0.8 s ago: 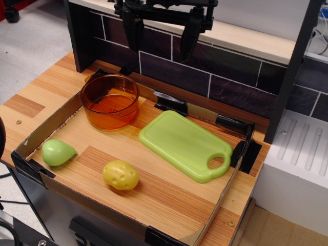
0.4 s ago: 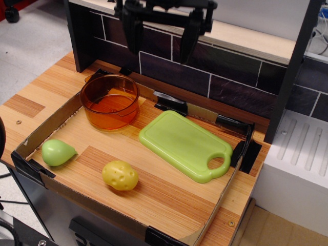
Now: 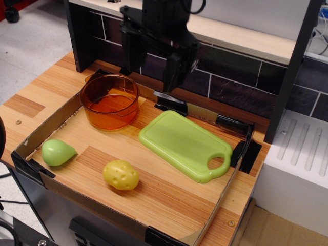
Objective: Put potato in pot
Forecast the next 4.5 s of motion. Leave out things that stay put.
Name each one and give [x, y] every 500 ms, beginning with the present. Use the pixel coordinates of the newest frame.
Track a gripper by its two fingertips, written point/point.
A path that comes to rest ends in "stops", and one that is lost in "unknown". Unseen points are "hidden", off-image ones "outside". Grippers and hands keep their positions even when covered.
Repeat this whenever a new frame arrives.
yellow toy potato: [121, 175] [121, 175] [121, 175] [121, 175] [121, 175] [124, 176] [122, 125] [112, 79] [107, 75] [109, 101]
black robot gripper: [132, 71]/[170, 92] [121, 92]/[135, 120] [118, 124]/[108, 150] [120, 147]/[102, 175] [130, 169]/[116, 198] [129, 170]/[121, 194] [118, 121]/[126, 142] [102, 78]/[123, 95] [98, 74]/[119, 90] [96, 78]/[119, 97]

